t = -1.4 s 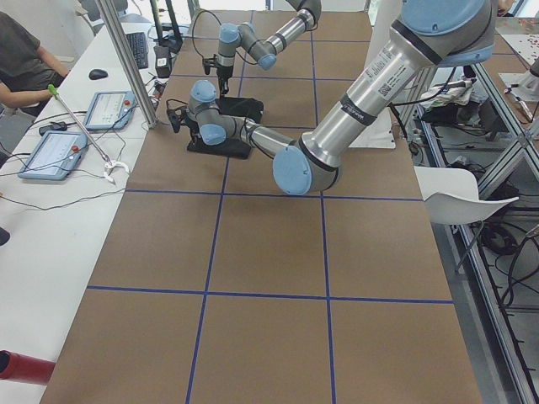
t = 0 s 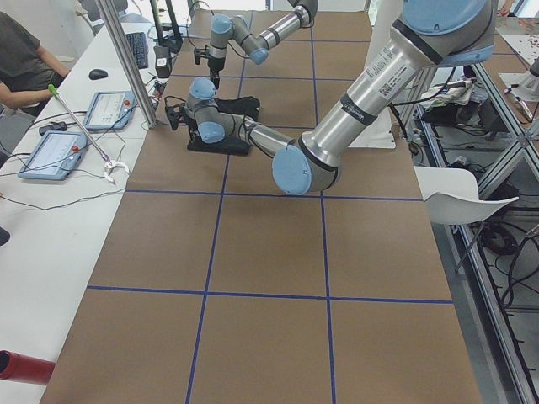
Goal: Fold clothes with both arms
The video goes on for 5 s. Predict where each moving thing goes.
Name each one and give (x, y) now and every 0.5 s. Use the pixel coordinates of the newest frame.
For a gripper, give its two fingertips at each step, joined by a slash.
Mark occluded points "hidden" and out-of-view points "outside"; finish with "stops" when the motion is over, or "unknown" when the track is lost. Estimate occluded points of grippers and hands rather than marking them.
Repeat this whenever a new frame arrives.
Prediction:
robot's left gripper: (191, 141)/(184, 122) (187, 146)/(184, 126) (171, 183)/(178, 163) (162, 227)/(175, 206) (160, 260)/(175, 235) (164, 271)/(179, 245) (171, 280)/(185, 254) (187, 295)/(202, 269) (221, 290)/(232, 262) (228, 288)/(239, 260) (228, 288)/(238, 260)
robot's right gripper: (214, 93)/(213, 84) (211, 74)/(211, 65) (217, 47)/(216, 38) (227, 28)/(225, 19) (236, 16)/(237, 9) (248, 16)/(248, 9) (255, 17)/(256, 10) (266, 14)/(267, 8) (272, 14)/(273, 9) (275, 13)/(275, 8) (279, 7)/(280, 3)

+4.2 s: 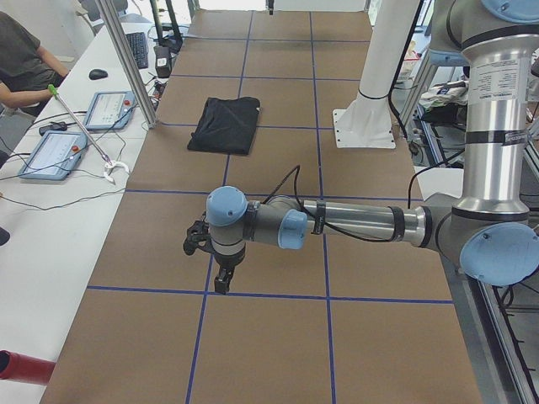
robot's right gripper: (273, 14)/(273, 9) (276, 12)/(277, 7) (280, 6)/(282, 1) (280, 3)/outside (280, 4)/outside (279, 4)/outside (279, 4)/outside stops

